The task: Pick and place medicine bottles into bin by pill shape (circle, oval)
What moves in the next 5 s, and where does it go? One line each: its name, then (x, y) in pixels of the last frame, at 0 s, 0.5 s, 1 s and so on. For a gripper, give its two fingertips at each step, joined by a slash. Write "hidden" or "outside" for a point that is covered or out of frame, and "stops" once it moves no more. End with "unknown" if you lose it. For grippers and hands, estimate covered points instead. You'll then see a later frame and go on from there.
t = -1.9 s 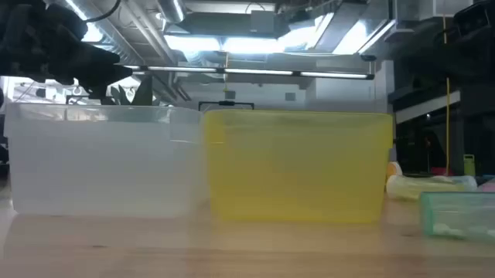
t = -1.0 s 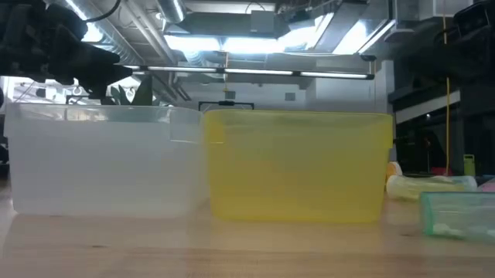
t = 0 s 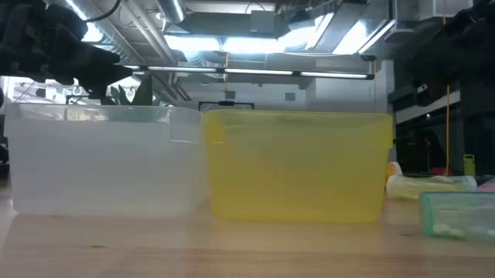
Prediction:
robot's right gripper: (409, 34)/(394, 49) (391, 37)/(379, 52) (384, 41)/(381, 52) (364, 33)/(364, 42) (359, 32)/(360, 42) (357, 31)/(360, 44) (391, 86)/(396, 92) (420, 121)/(421, 122) (436, 148)/(437, 148) (445, 169)/(445, 167) (441, 170)/(442, 168)

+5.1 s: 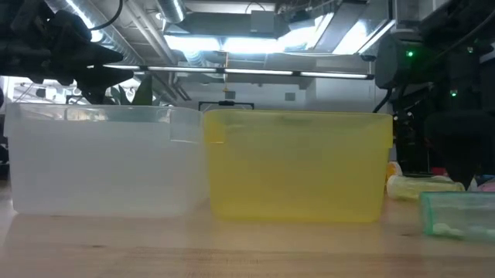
green medicine bottle with white cap: (451, 185) (439, 183) (328, 74) (245, 24) (186, 60) (144, 155) (128, 193) stops
robot's right gripper: (441, 170)/(442, 168) (434, 164)/(436, 163) (328, 74)/(329, 79) (233, 19)/(231, 28) (194, 27)/(189, 42) (201, 30)/(197, 51) (347, 40)/(344, 51) (409, 84)/(404, 88) (434, 142)/(421, 144) (426, 158)/(408, 156) (427, 176)/(412, 172)

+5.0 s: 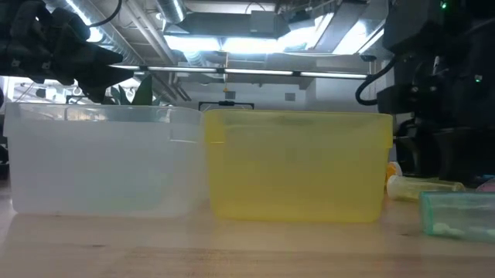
yellow medicine bottle: (425, 186) (432, 185) (400, 155) (325, 75) (265, 31) (231, 50) (212, 71) hidden hidden hidden hidden
robot's right gripper: (427, 176)/(412, 172) (416, 174)/(412, 172) (388, 143)/(388, 142) (307, 63)/(308, 65) (254, 19)/(254, 25) (227, 42)/(226, 50) (201, 58)/(200, 66) (186, 51)/(185, 66) (226, 47)/(226, 69) (343, 66)/(343, 78) (384, 86)/(385, 95)

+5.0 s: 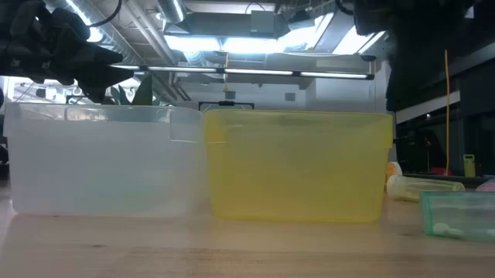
yellow medicine bottle: (425, 190) (425, 190) (428, 190) (423, 188) (332, 117) (250, 70) hidden hidden hidden hidden hidden
robot's right gripper: (384, 86)/(385, 95) (398, 136)/(403, 145) (410, 175)/(414, 176) (400, 175)/(402, 175) (329, 101)/(332, 101) (223, 32)/(222, 40) (203, 41)/(204, 56) (247, 53)/(251, 66) (369, 58)/(369, 64) (439, 80)/(425, 85) (492, 147)/(464, 148)

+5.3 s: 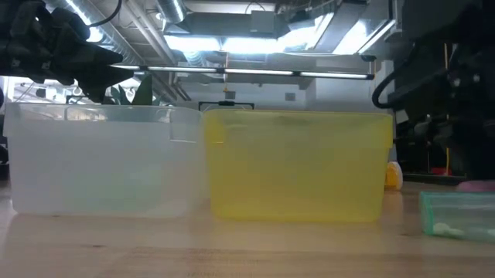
pink medicine bottle: (482, 191) (401, 140) (319, 96) (237, 78) (171, 64) (170, 65) (170, 66) (170, 66) (166, 83) hidden hidden
robot's right gripper: outside/(470, 174) (444, 164)/(436, 162) (299, 77)/(299, 78) (210, 48)/(211, 54) (170, 66)/(172, 71) (169, 64)/(172, 72) (169, 63)/(172, 72) (169, 65)/(173, 73) (168, 62)/(173, 75) (205, 26)/(211, 45) outside/(347, 20)

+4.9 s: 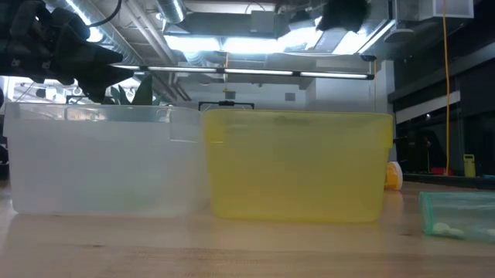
green medicine bottle with white pills: (466, 215) (466, 215) (466, 215) (466, 215) (482, 221) hidden hidden hidden hidden hidden hidden
robot's right gripper: outside/(317, 18) outside/(432, 27) outside/(456, 154) outside/(451, 169) outside/(472, 177) outside/(487, 141) outside outside outside outside outside

